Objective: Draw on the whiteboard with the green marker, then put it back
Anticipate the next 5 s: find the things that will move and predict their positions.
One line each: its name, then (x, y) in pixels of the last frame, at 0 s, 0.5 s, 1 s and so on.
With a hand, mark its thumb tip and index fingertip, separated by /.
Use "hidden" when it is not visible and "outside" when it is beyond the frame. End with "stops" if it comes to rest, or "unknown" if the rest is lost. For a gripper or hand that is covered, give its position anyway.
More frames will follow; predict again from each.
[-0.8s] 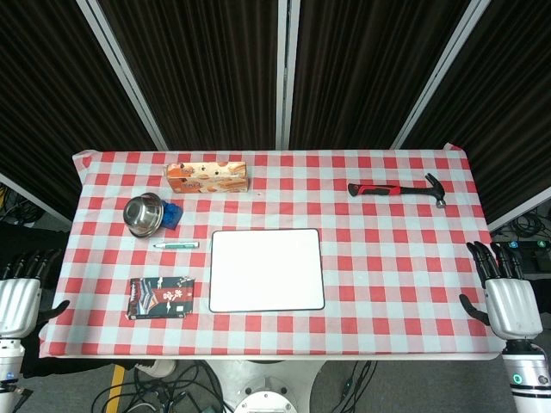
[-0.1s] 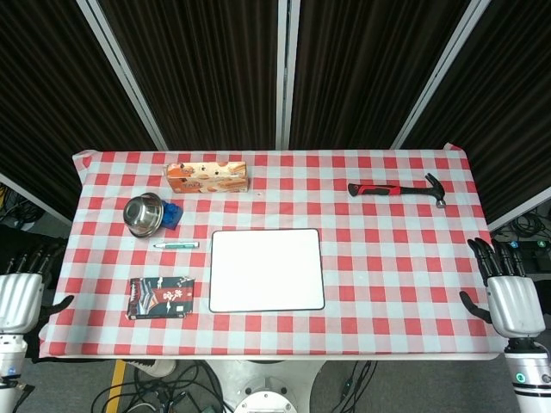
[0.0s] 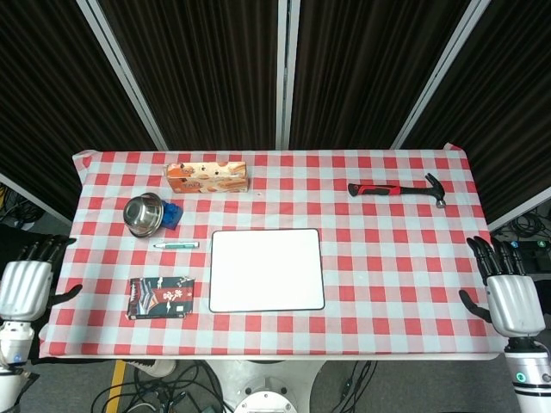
green marker: (176, 245) (176, 245) (176, 245) (176, 245) (176, 245) (176, 244) (187, 245) (235, 254) (240, 252) (241, 252) (251, 256)
left robot hand: (82, 286)/(75, 239) (153, 250)/(158, 219) (168, 252)/(175, 223) (180, 253)/(189, 228) (183, 252)/(191, 234) (185, 250)/(192, 235) (195, 247)/(196, 235) (241, 256)/(243, 244) (246, 254)/(248, 242) (248, 254)/(250, 243) (259, 258)/(261, 247)
human hand on the right: outside (22, 279)/(38, 294) (23, 279)/(38, 293) (23, 279)/(39, 293) (23, 279)/(39, 293) (23, 279)/(39, 293) (23, 279)/(38, 293) (18, 285)/(37, 294) (24, 290)/(36, 305) (28, 293)/(37, 311) (29, 293)/(41, 310)

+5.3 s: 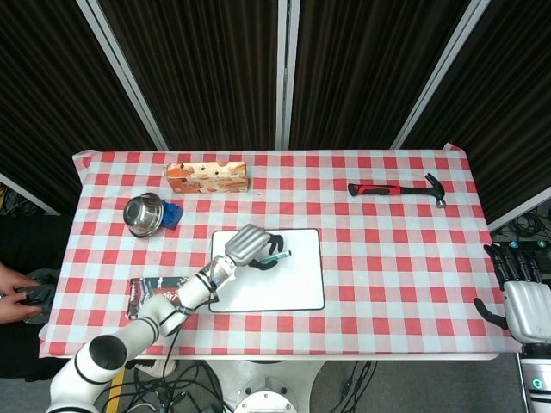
green marker: (269, 259) (262, 250) (248, 253) (244, 263) (244, 253) (246, 252) (252, 258) (243, 260) (209, 253) (184, 248) (184, 240)
left robot hand: (277, 262)/(280, 250) (270, 252)/(273, 241) (256, 255)/(259, 244) (251, 265)/(253, 254) (251, 256)/(253, 245) (253, 254)/(254, 242) (260, 260)/(261, 249) (250, 263)/(252, 253) (217, 256)/(220, 246) (189, 259)/(197, 236) (93, 266)/(84, 216)
right robot hand: (475, 299)/(484, 245) (475, 299)/(484, 246) (468, 298)/(474, 245) (462, 298)/(468, 245) (464, 298)/(470, 245) (464, 297)/(471, 244) (467, 298)/(473, 244) (467, 297)/(473, 244) (461, 297)/(467, 244) (461, 300)/(468, 247) (473, 301)/(484, 249)

